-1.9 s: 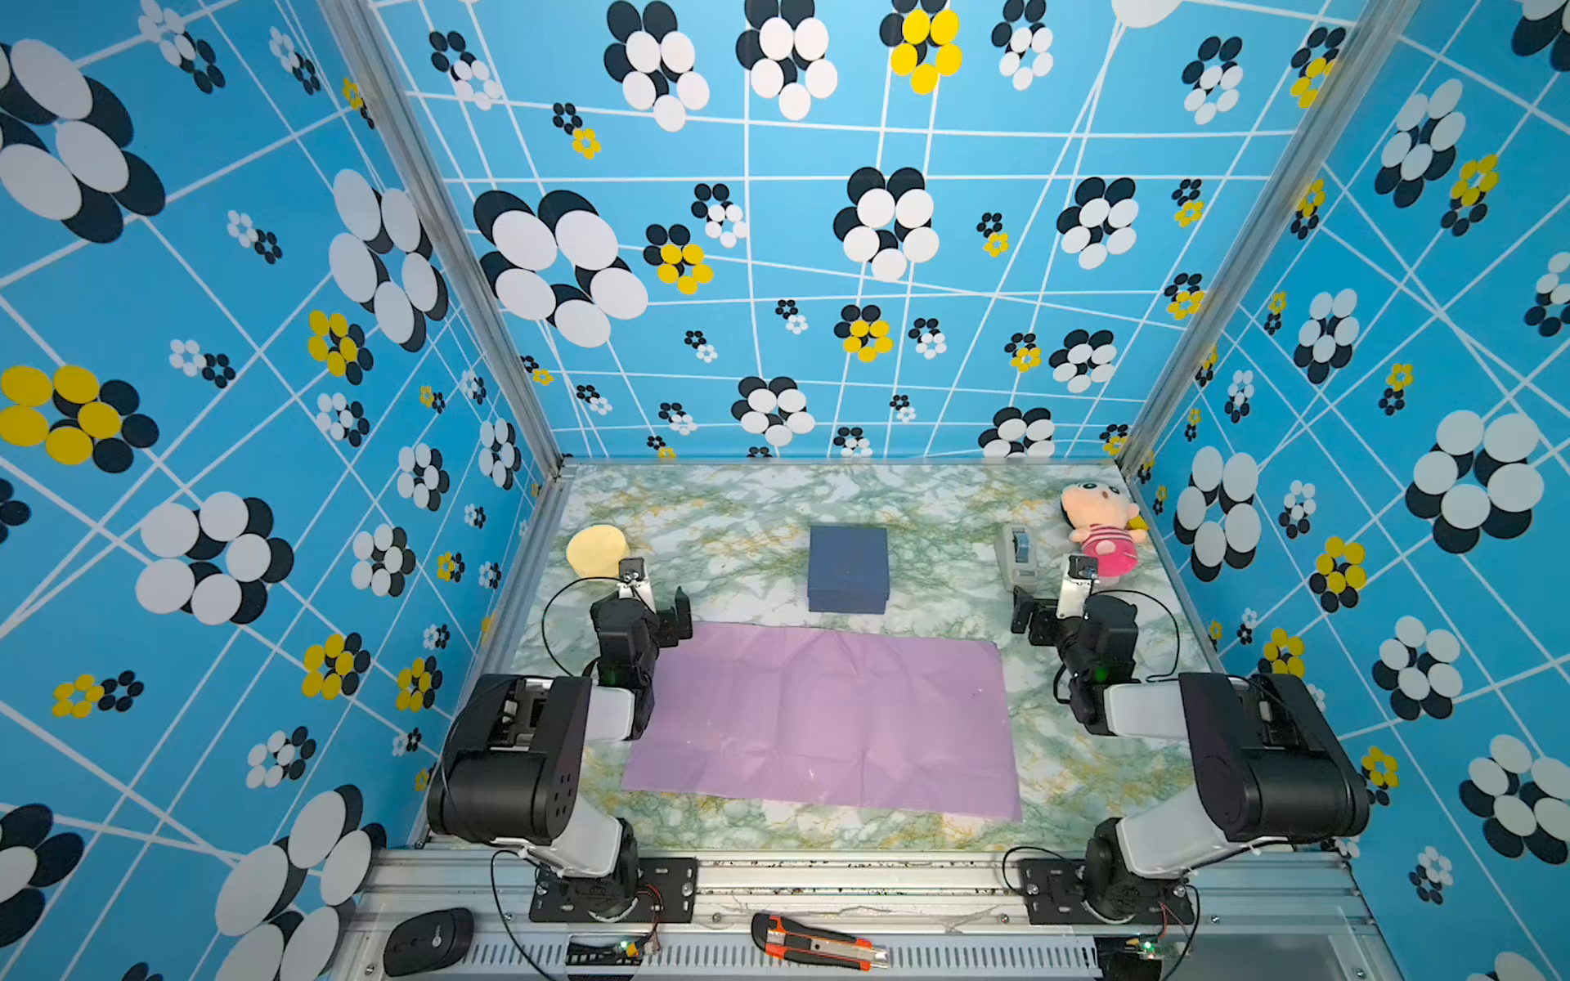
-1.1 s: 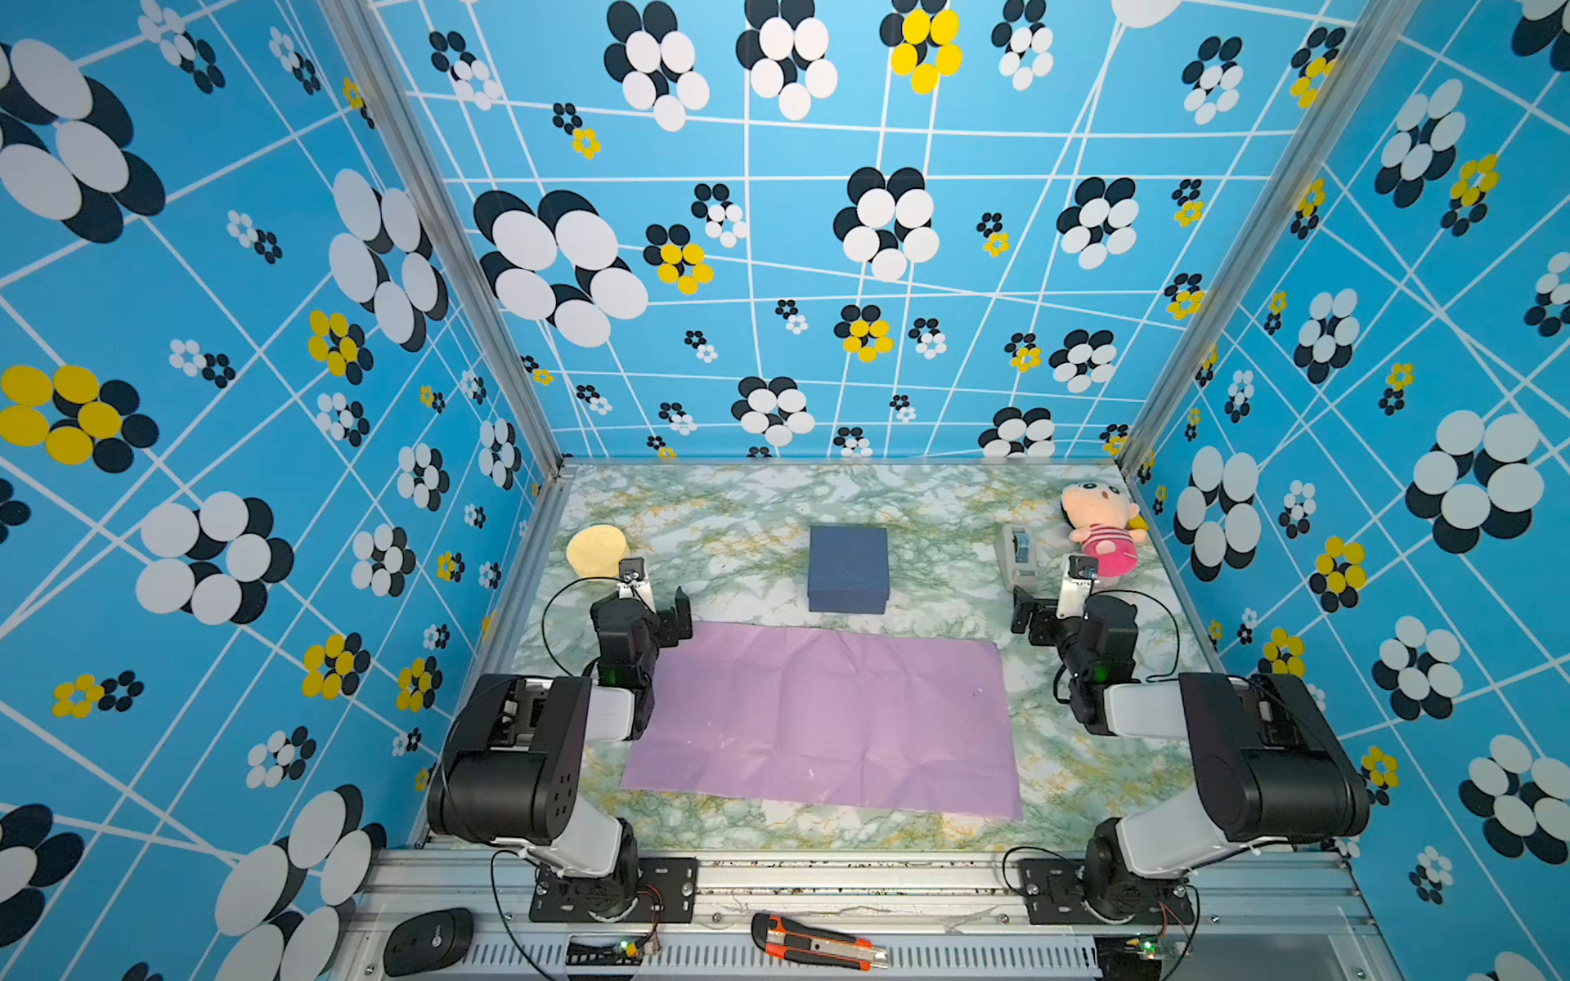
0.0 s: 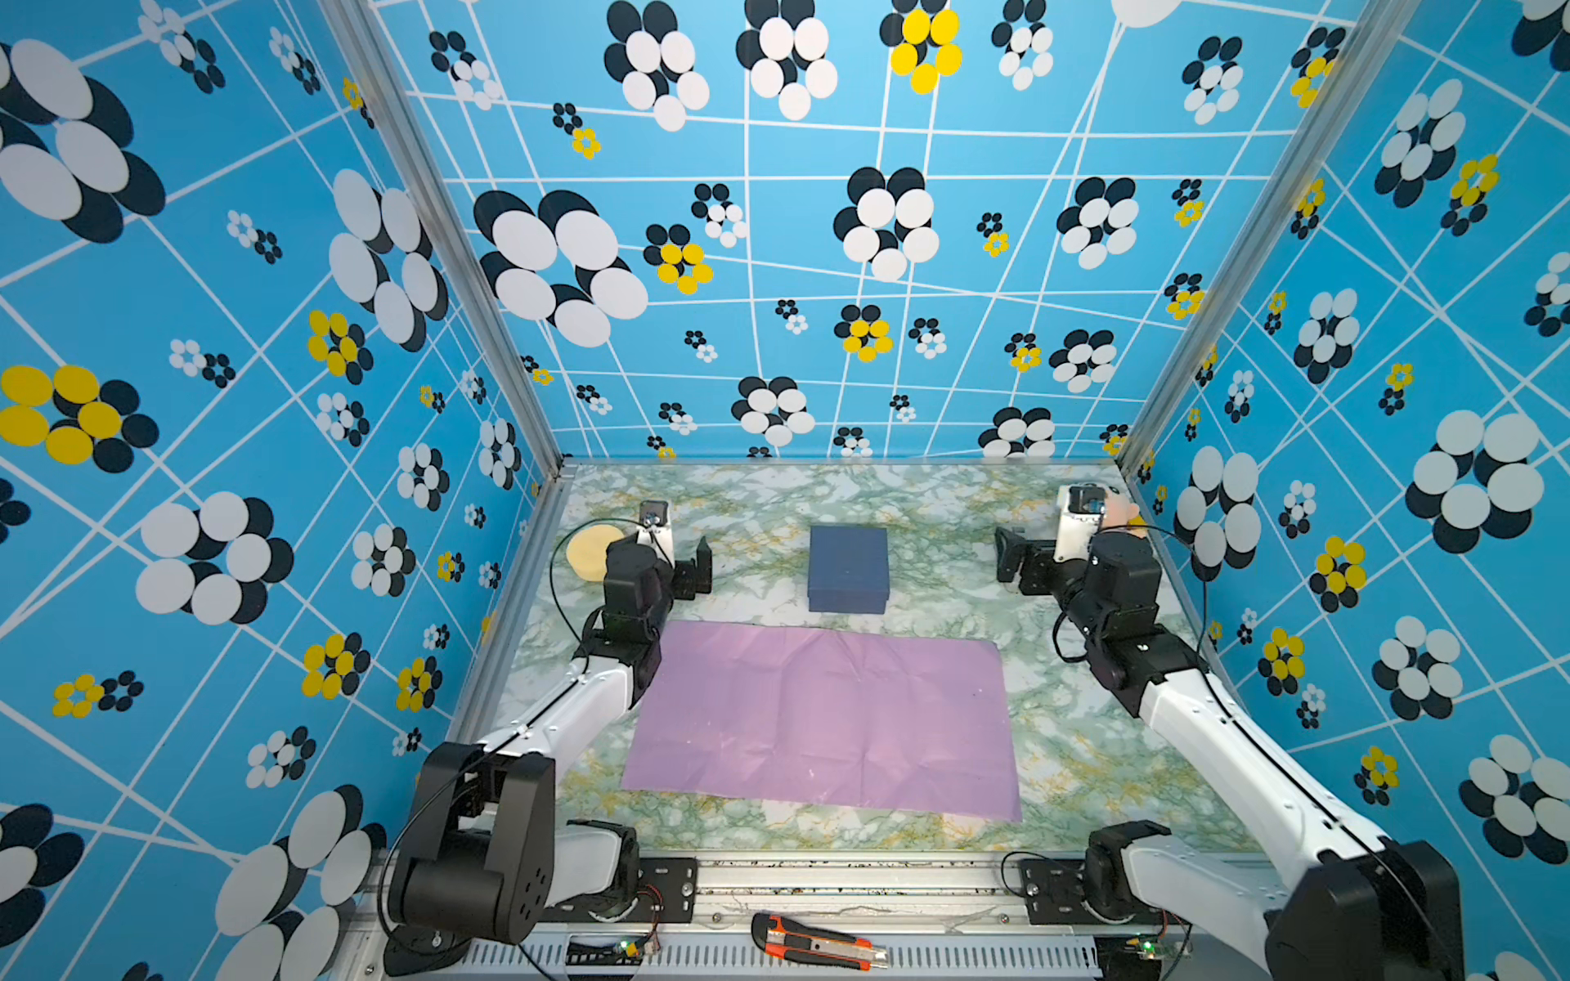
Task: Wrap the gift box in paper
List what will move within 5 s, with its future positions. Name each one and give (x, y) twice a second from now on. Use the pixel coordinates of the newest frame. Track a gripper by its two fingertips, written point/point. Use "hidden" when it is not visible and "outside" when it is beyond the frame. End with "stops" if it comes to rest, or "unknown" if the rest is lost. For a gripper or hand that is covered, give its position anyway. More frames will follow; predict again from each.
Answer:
robot's left gripper: (642, 535)/(704, 541) (740, 486)/(789, 501) (784, 493)/(827, 506) (804, 495)/(843, 504) (815, 499)/(848, 506) (790, 525)/(800, 526) (823, 616)/(825, 616) (828, 633)/(829, 633) stops
robot's right gripper: (1000, 532)/(1062, 532) (862, 660)/(890, 654) (839, 686)/(861, 687) (842, 654)/(863, 658) (864, 633)/(880, 639) (885, 549)/(920, 560) (865, 523)/(900, 525) (851, 526)/(883, 530) (852, 541)/(884, 558) (849, 550)/(877, 573) (878, 615)/(891, 624)

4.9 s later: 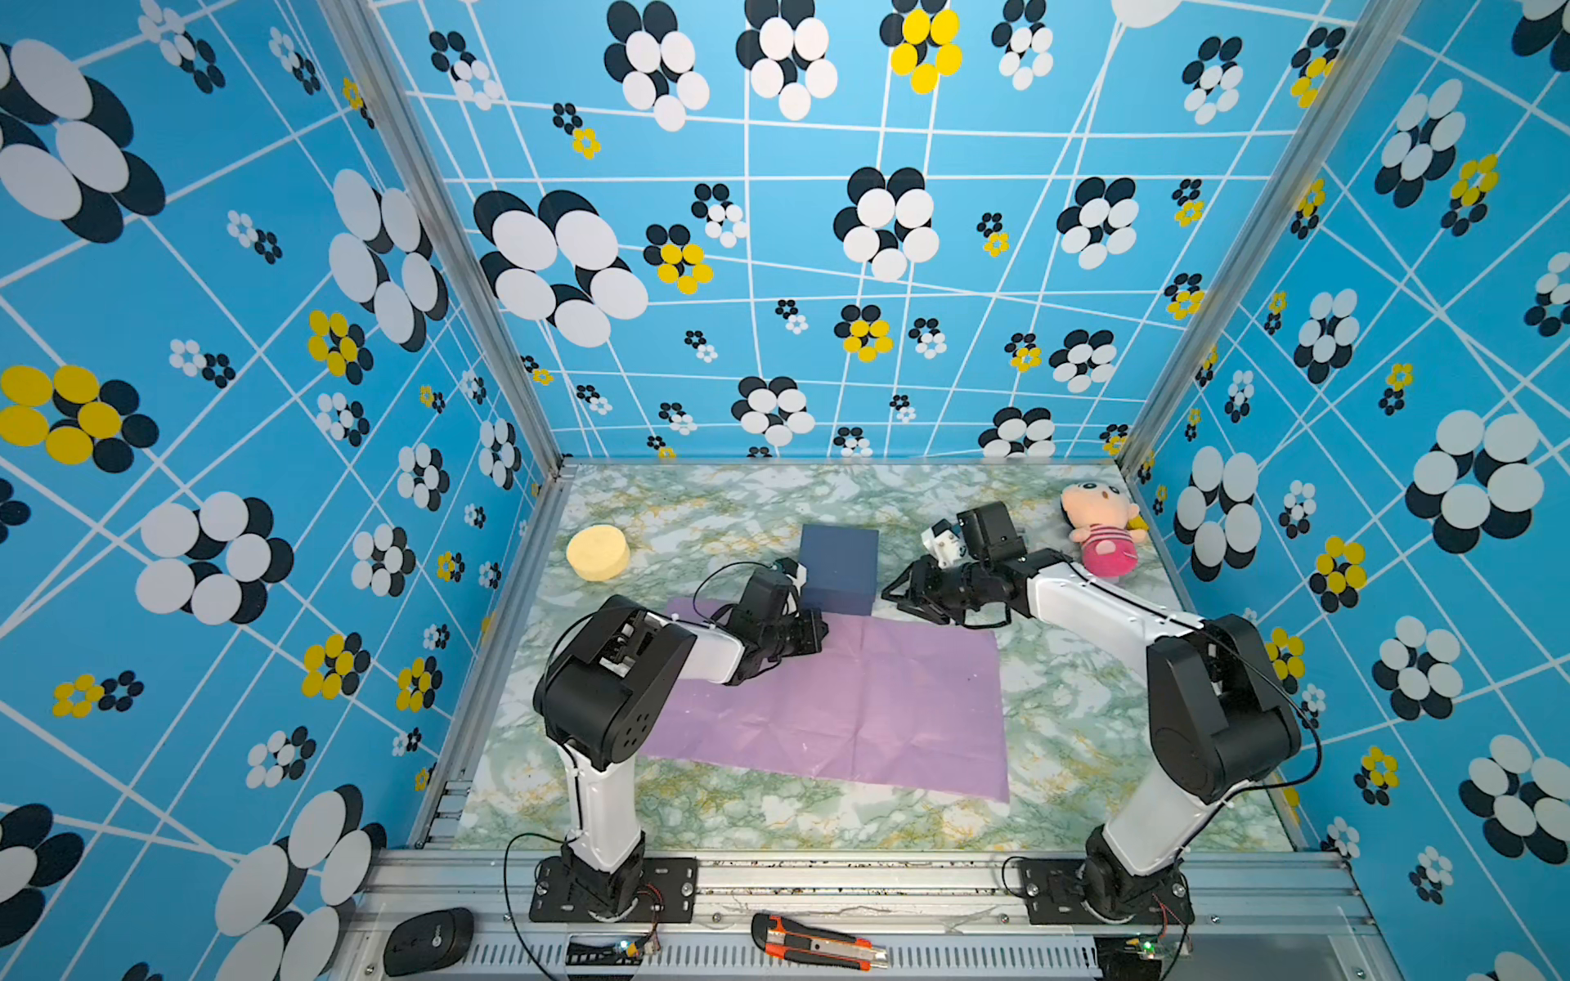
dark blue gift box: (839, 569) (839, 569) (839, 569) (839, 569) (838, 570) (836, 571) (837, 572) (842, 577) (844, 579) (848, 585) (858, 599)
robot's left gripper: (825, 629)/(826, 629) (825, 629)/(827, 629) (825, 629)/(826, 629) (806, 629)/(807, 629) (801, 524)/(823, 525) (805, 518)/(829, 519) (818, 519)/(840, 517) (832, 525)/(848, 523) (826, 525)/(843, 523) (831, 530)/(847, 527) (851, 554)/(865, 554)
robot's right gripper: (883, 595)/(897, 605) (858, 619)/(862, 623) (857, 633)/(859, 634) (877, 633)/(877, 633) (878, 633)/(878, 634) (877, 633)/(878, 634) (878, 633)/(878, 634) (876, 631)/(877, 631) (887, 628)/(898, 637) (904, 657)/(904, 657) (903, 651)/(904, 652)

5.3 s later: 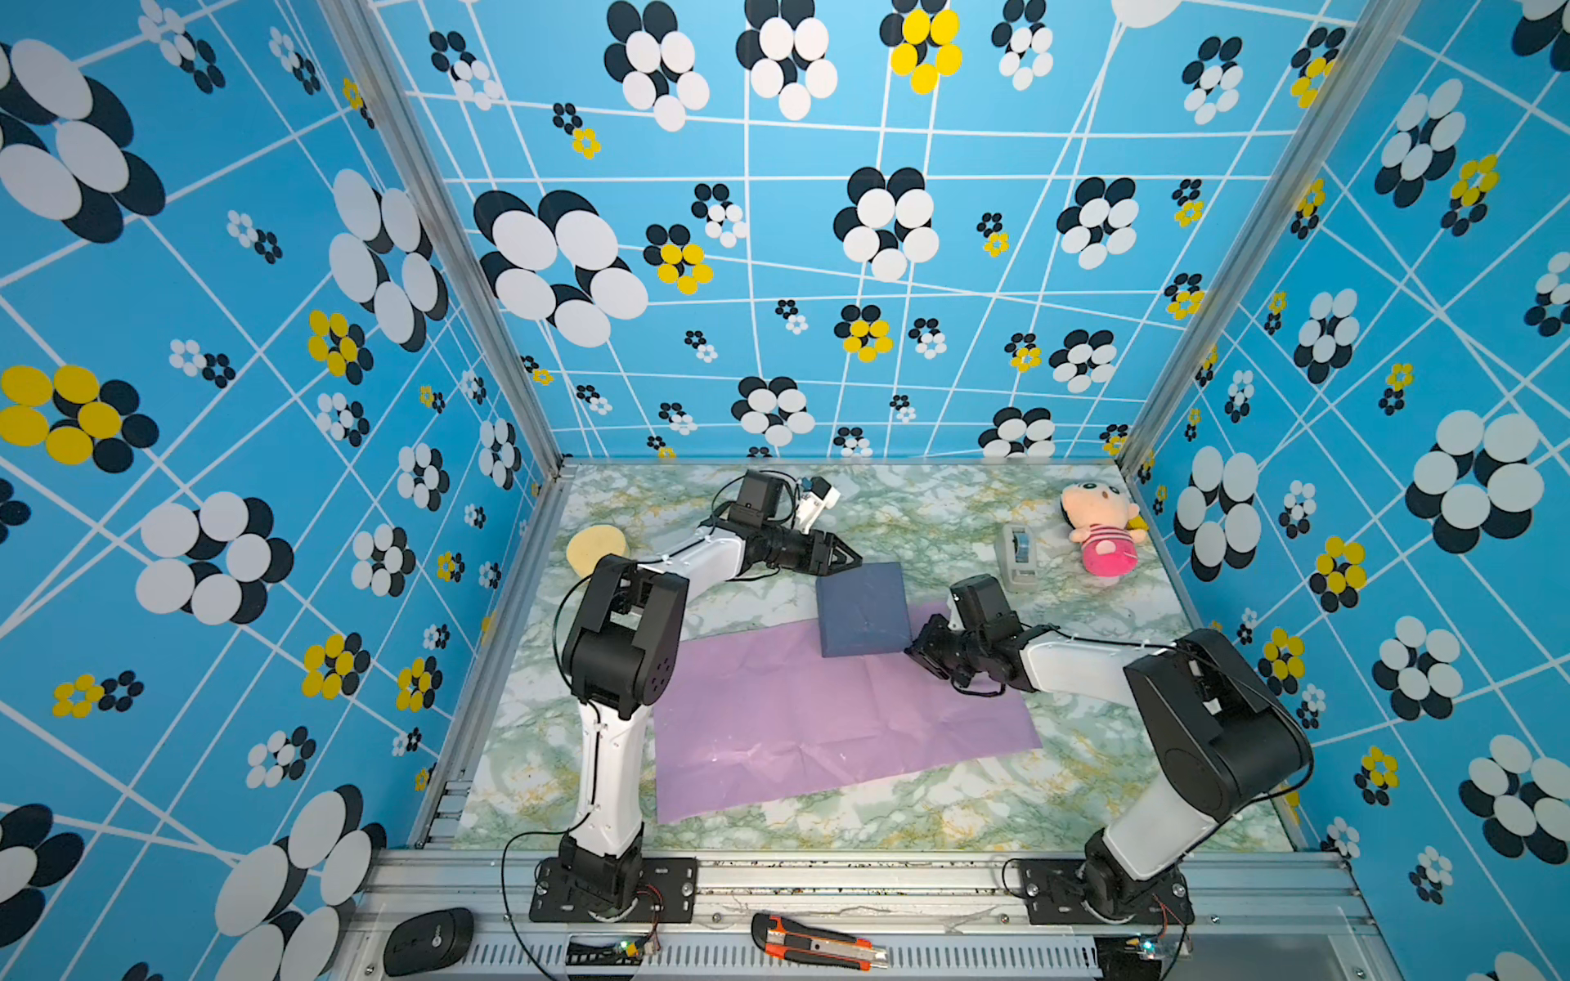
dark blue gift box: (863, 608) (856, 611) (856, 618) (856, 655) (857, 686) (858, 694) (857, 691) (853, 675) (844, 640) (844, 638) (832, 633)
purple wrapping paper: (836, 704) (836, 704) (835, 707) (827, 722) (820, 736) (822, 744) (822, 739) (824, 716) (829, 665) stops
robot's left gripper: (847, 558)/(861, 560) (824, 535)/(844, 535) (871, 569)/(888, 572) (877, 608)/(892, 613) (874, 640)/(889, 645) (791, 630)/(818, 630) (749, 721)/(775, 711) (757, 656)/(780, 645) (745, 604)/(770, 594) (724, 630)/(745, 620) (725, 629)/(743, 620)
robot's right gripper: (907, 649)/(912, 654) (932, 657)/(945, 667) (936, 687)/(941, 691) (937, 682)/(938, 683) (936, 679)/(937, 680) (935, 662)/(945, 670) (923, 662)/(932, 669) (938, 654)/(947, 661) (934, 621)/(958, 640) (882, 612)/(912, 635) (864, 612)/(885, 624)

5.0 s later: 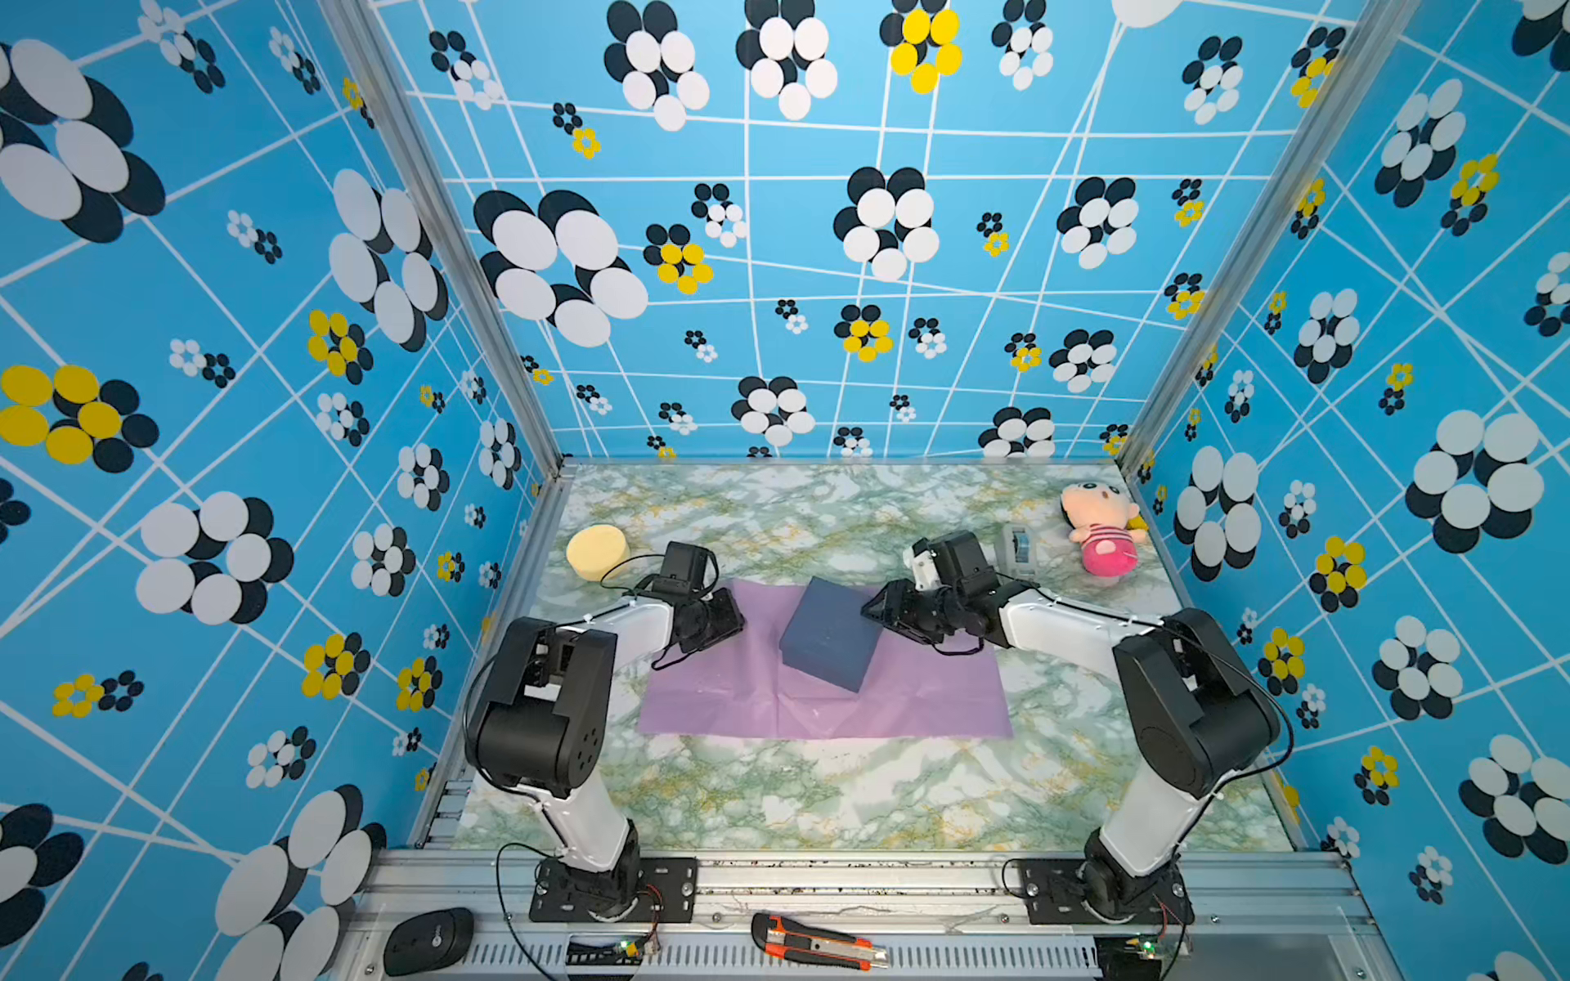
robot's left gripper: (725, 629)/(743, 620) (719, 630)/(743, 619) (803, 521)/(832, 532) (881, 564)/(904, 593) (859, 579)/(880, 606) (838, 574)/(859, 594) (802, 548)/(837, 562) (790, 561)/(822, 567) (786, 577)/(816, 584) (787, 596)/(816, 602) (733, 595)/(767, 592)
robot's right gripper: (863, 611)/(883, 623) (850, 600)/(873, 610) (888, 606)/(898, 613) (911, 618)/(916, 622) (913, 620)/(916, 622) (916, 622)/(919, 624) (917, 622)/(920, 624) (920, 623)/(922, 625) (920, 623)/(922, 625) (920, 624)/(922, 625) (921, 618)/(938, 628)

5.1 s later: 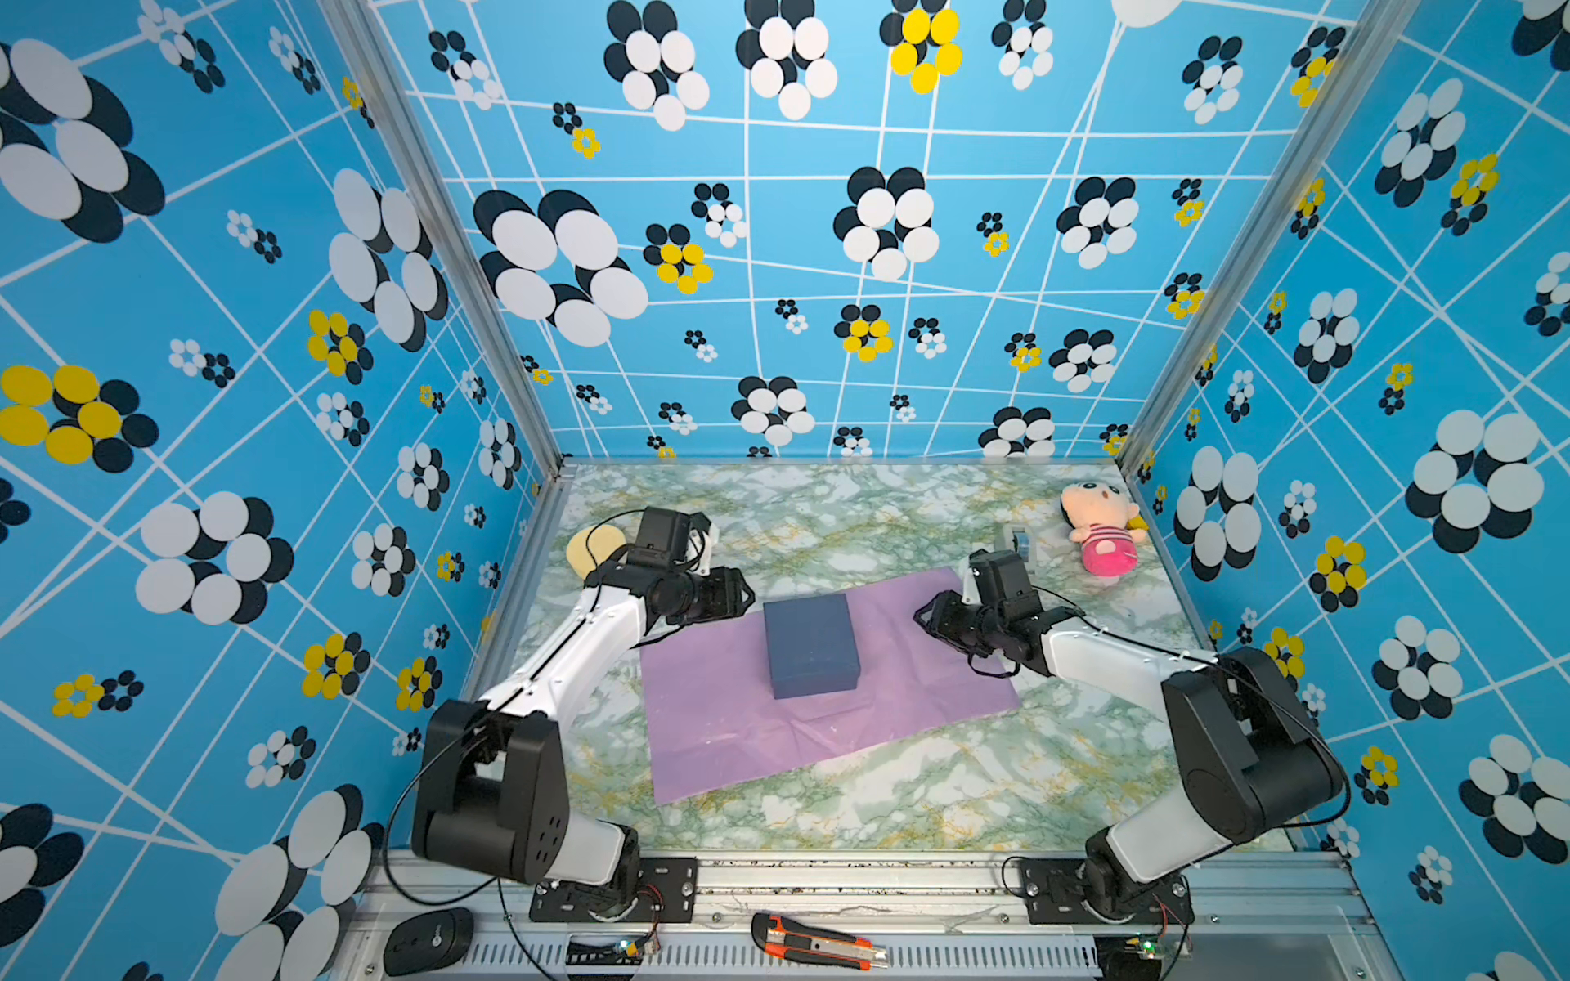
dark blue gift box: (812, 643) (814, 644) (817, 644) (819, 643) (819, 643) (829, 650) (844, 662) stops
robot's left gripper: (721, 604)/(754, 597) (700, 664)/(711, 658) (702, 640)/(708, 636) (703, 629)/(711, 624) (677, 666)/(700, 647) (691, 663)/(703, 651) (690, 663)/(703, 651) (681, 669)/(696, 655) stops
robot's right gripper: (916, 617)/(934, 627) (903, 637)/(920, 646) (904, 615)/(932, 626) (780, 558)/(819, 541) (755, 607)/(787, 578) (770, 616)/(789, 595) (779, 634)/(793, 619) (822, 580)/(858, 568) (851, 632)/(886, 641) (849, 649)/(876, 659) (848, 645)/(870, 654)

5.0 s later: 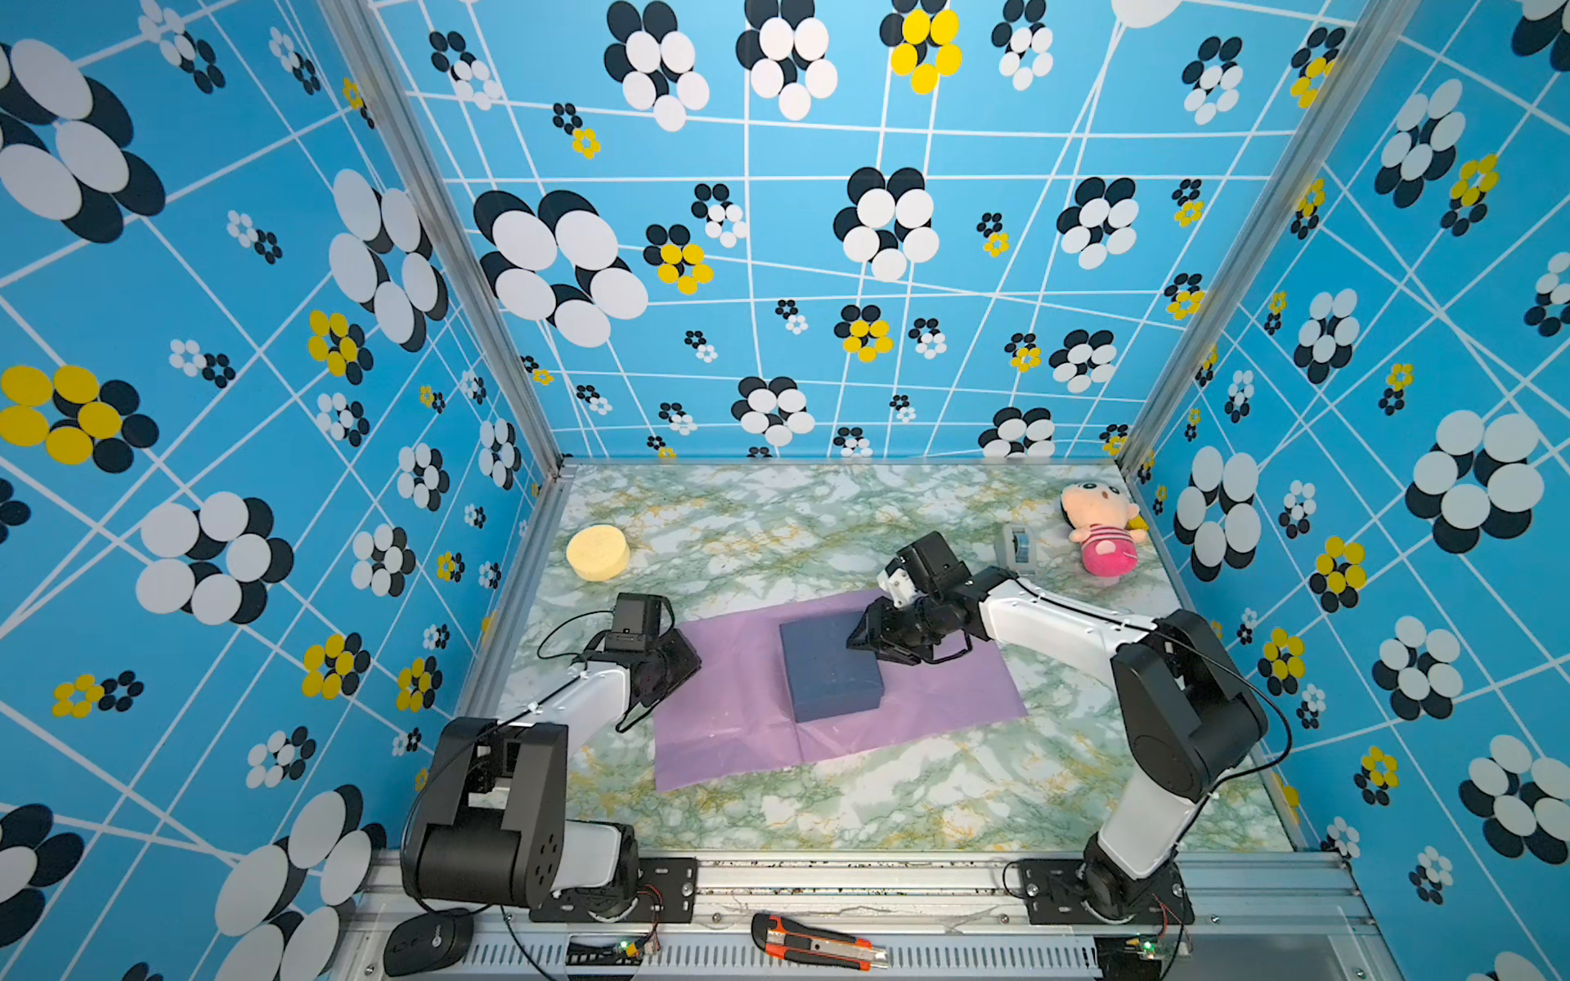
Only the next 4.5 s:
dark blue gift box: (832, 665) (827, 665) (827, 665) (827, 665) (827, 665) (827, 665) (827, 665) (827, 665) (846, 658) (868, 651)
purple wrapping paper: (829, 682) (827, 682) (827, 681) (823, 678) (812, 674) (812, 674) (819, 674) (824, 672) (845, 663) (863, 652)
robot's left gripper: (679, 670)/(695, 657) (674, 668)/(691, 655) (678, 634)/(695, 622) (679, 628)/(697, 616) (680, 627)/(697, 615) (680, 627)/(697, 615) (681, 625)/(698, 613) (680, 627)/(698, 615) (679, 625)/(698, 615) (713, 603)/(731, 594)
robot's right gripper: (848, 645)/(870, 654) (855, 634)/(884, 648) (982, 612)/(1012, 638) (962, 629)/(992, 650) (935, 614)/(952, 632) (935, 620)/(954, 640) (939, 635)/(956, 654) (954, 630)/(963, 639) (972, 625)/(973, 625) (994, 594)/(994, 594)

